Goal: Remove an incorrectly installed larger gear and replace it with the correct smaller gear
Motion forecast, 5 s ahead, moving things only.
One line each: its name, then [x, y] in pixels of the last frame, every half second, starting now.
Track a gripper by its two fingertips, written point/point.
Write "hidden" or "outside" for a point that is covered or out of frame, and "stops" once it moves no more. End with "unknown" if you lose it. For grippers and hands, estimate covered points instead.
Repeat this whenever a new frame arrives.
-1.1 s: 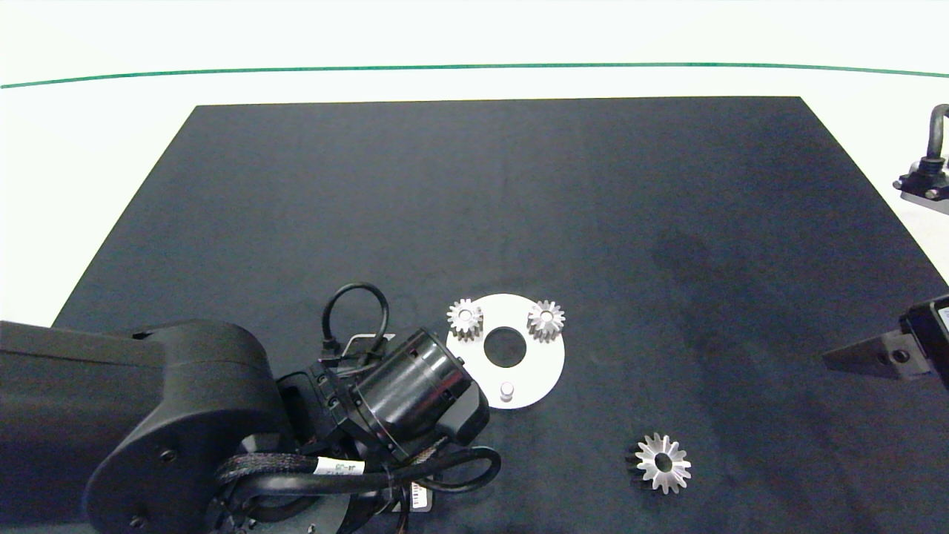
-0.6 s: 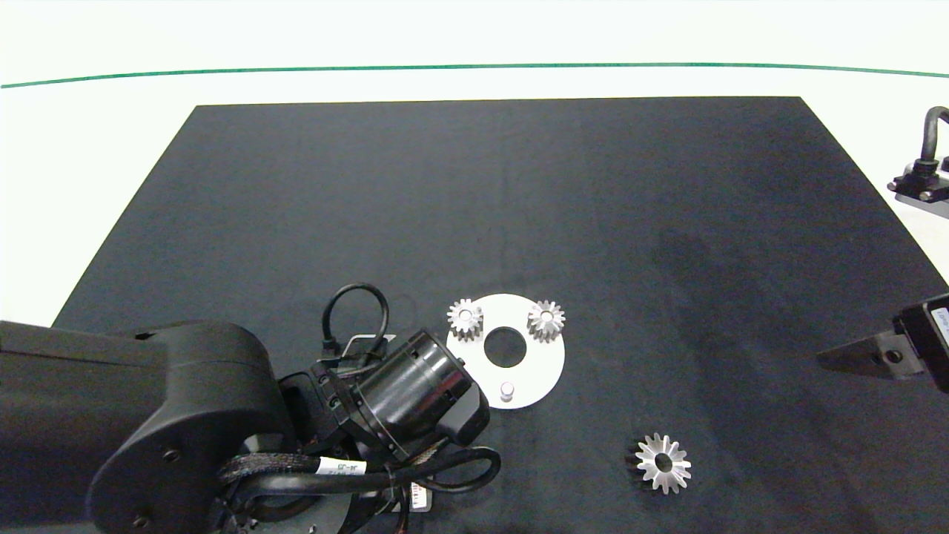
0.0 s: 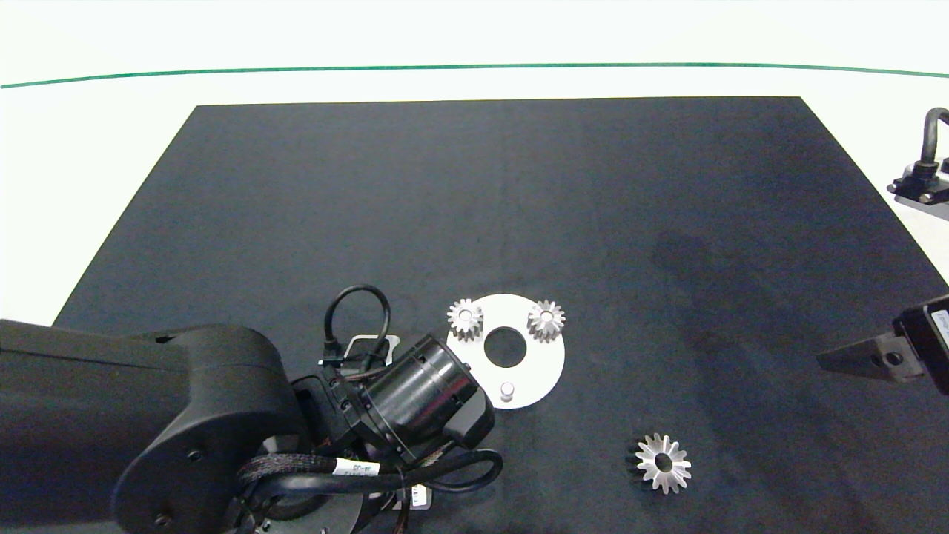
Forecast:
robot's left gripper: [363, 455]/[403, 455] [369, 455]/[395, 456] [364, 462]/[380, 462] [385, 408]/[401, 409] [418, 398]/[434, 403] [464, 387]/[480, 393] [490, 369]/[505, 376] [503, 374]/[518, 381] stops
robot's right gripper: [821, 352]/[930, 318] [821, 353]/[929, 319] [823, 360]/[933, 321] [854, 352]/outside [891, 336]/outside [929, 327]/outside stops

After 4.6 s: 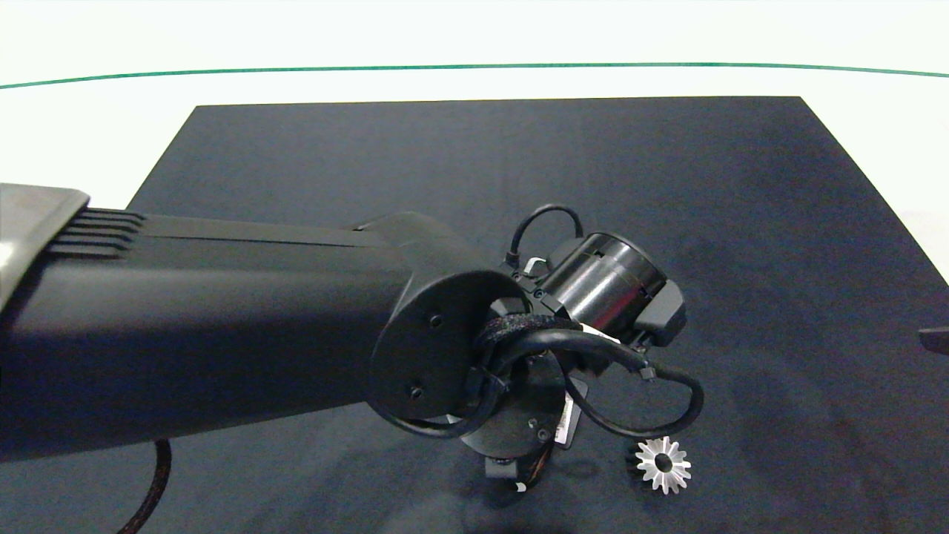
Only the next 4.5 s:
robot's left gripper: [505, 376]/[519, 382] [506, 375]/[520, 381] [498, 376]/[512, 382] [495, 376]/[509, 382] [493, 376]/[508, 382] [497, 378]/[511, 384] [460, 364]/[547, 399] [402, 367]/[496, 396] [229, 352]/[355, 360] [7, 323]/[167, 307]
robot's right gripper: [927, 328]/outside [927, 328]/outside [927, 330]/outside [926, 330]/outside [926, 330]/outside [926, 330]/outside [926, 330]/outside [927, 331]/outside [934, 350]/outside [928, 351]/outside

